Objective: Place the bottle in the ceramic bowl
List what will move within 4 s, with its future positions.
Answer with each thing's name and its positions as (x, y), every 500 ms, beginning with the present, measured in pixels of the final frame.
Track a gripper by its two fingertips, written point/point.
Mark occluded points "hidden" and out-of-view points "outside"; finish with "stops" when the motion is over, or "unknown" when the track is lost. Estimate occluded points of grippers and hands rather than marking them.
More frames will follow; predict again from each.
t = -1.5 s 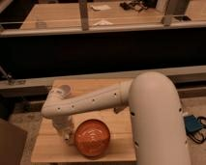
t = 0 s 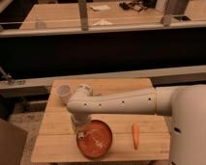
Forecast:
small clear bottle with white cap: (81, 134) (84, 134) (86, 134) (89, 135) (94, 143) stops
robot's right gripper: (86, 127)/(74, 134) (89, 129)/(80, 134) (94, 128)/(79, 135) (97, 127)/(79, 136) stops

